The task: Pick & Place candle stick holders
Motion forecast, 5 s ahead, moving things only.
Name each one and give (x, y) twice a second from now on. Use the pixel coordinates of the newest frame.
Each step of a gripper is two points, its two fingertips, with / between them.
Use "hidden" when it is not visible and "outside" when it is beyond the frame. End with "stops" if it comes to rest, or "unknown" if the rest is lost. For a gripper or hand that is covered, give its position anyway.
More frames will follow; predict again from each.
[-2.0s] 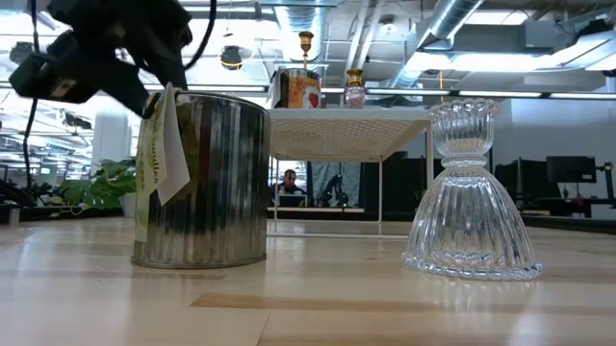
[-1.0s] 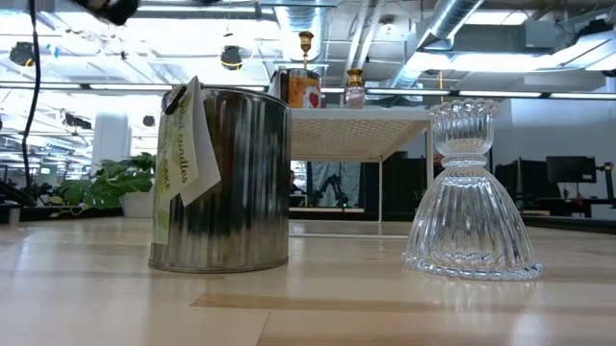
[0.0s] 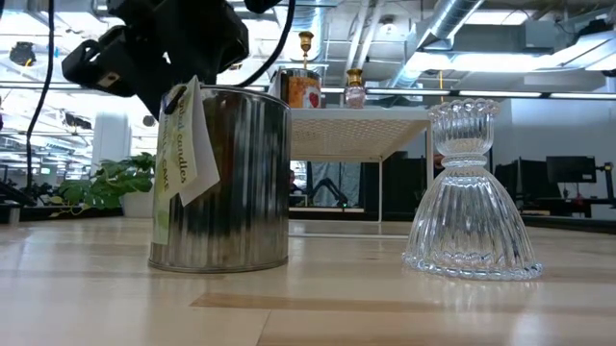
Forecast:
metal candle tin with green label: (221, 179) (252, 139) (291, 90) (353, 23) (373, 43) (372, 57) (370, 67) (368, 64) (369, 63) (367, 67) (366, 70)
left gripper: (171, 129)/(205, 115) (203, 106)/(226, 92) (229, 87)/(244, 74) outside (325, 34)/(336, 28) (326, 48)/(336, 42) (326, 58)/(335, 53) (324, 54)/(333, 49) (324, 54)/(333, 48) outside outside
right gripper: outside outside outside outside outside outside outside outside (401, 56)/(399, 40) (388, 38)/(389, 28) (374, 21)/(378, 15)

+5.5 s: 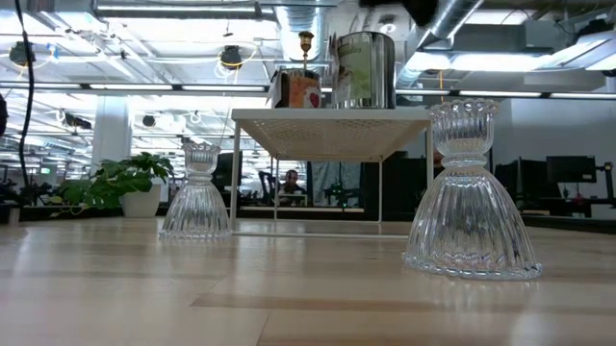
metal candle tin with green label: (365, 73) (365, 73) (365, 73) (362, 82) (360, 86) (360, 86) (360, 86) (363, 87) (368, 88) stops
right gripper: (360, 4)/(368, 3) (361, 21)/(369, 21) (362, 38)/(370, 40) (365, 59)/(372, 61) (371, 51)/(376, 50) (342, 31)/(348, 32) (325, 39)/(331, 41) (330, 53)/(337, 54) (338, 62)/(345, 62) outside outside

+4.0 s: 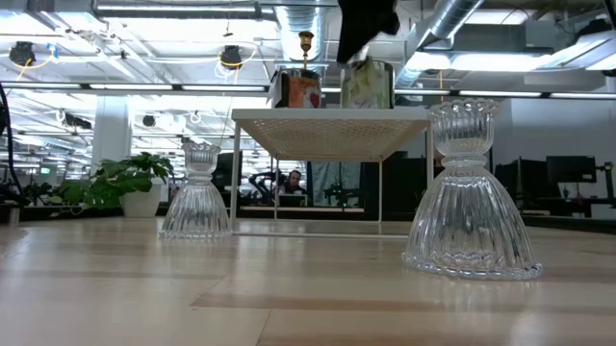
ribbed glass candlestick holder: (197, 193) (197, 193) (197, 193) (197, 193) (197, 193) (197, 193) (197, 193) (197, 193) (195, 137) (232, 40) (264, 67)
left gripper: outside outside outside outside (180, 136)/(180, 88) (206, 145)/(194, 105) (197, 150)/(212, 144) (200, 155)/(211, 145) (185, 118)/(197, 109) outside (250, 44)/(279, 25)

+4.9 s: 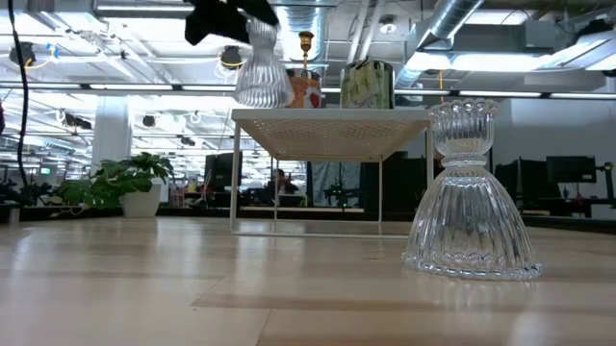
ribbed glass candlestick holder: (263, 65) (270, 72) (278, 79) stops
ribbed glass candlestick holder: (469, 195) (469, 195) (469, 195) (469, 195) (469, 195) (469, 195) (469, 195) (469, 195) (453, 194) (439, 196) (439, 196)
left gripper: (248, 42)/(277, 22) (259, 51)/(286, 35) (269, 61)/(294, 47) (274, 63)/(299, 50) (275, 60)/(302, 46) (288, 39)/(299, 23) outside outside outside outside outside
right gripper: outside outside outside outside outside outside outside (534, 97)/(547, 103) (478, 137)/(488, 146) (460, 141)/(463, 150) (427, 154)/(454, 162)

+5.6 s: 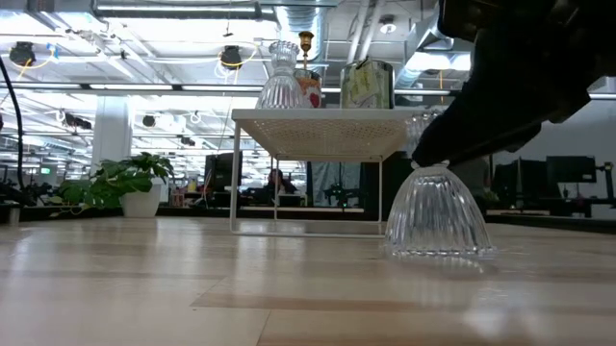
ribbed glass candlestick holder: (435, 189) (420, 134) (404, 78) (392, 51) (387, 67) (378, 74) (375, 78) stops
right gripper: (415, 159)/(438, 163) (400, 108)/(419, 111) (384, 57)/(400, 59) (374, 33)/(389, 36) (371, 52)/(389, 56) (363, 62)/(383, 65) (360, 68)/(380, 70) (358, 72)/(377, 74) (355, 73)/(378, 76) (354, 64)/(383, 73) (359, 64)/(385, 71)

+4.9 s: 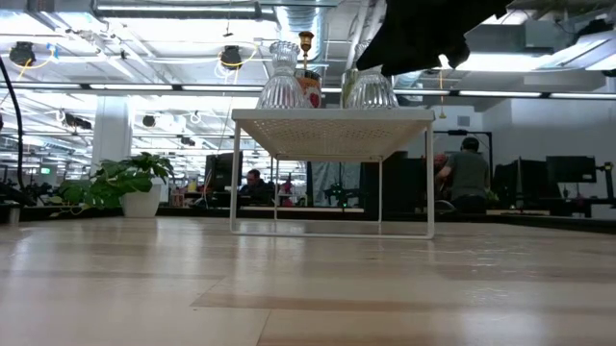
ribbed glass candlestick holder: (372, 80) (377, 81) (382, 82) (387, 82) (392, 82) (388, 82) (384, 82) stops
left gripper: outside outside outside outside outside outside outside outside (125, 17)/(136, 10) (121, 27)/(131, 18) (114, 44)/(123, 32)
right gripper: (357, 66)/(383, 73) (369, 53)/(390, 63) (384, 62)/(401, 70) (399, 77)/(412, 81) (415, 91)/(423, 92) outside outside outside (506, 2)/(521, 75) (504, 16)/(518, 81) (500, 40)/(514, 90)

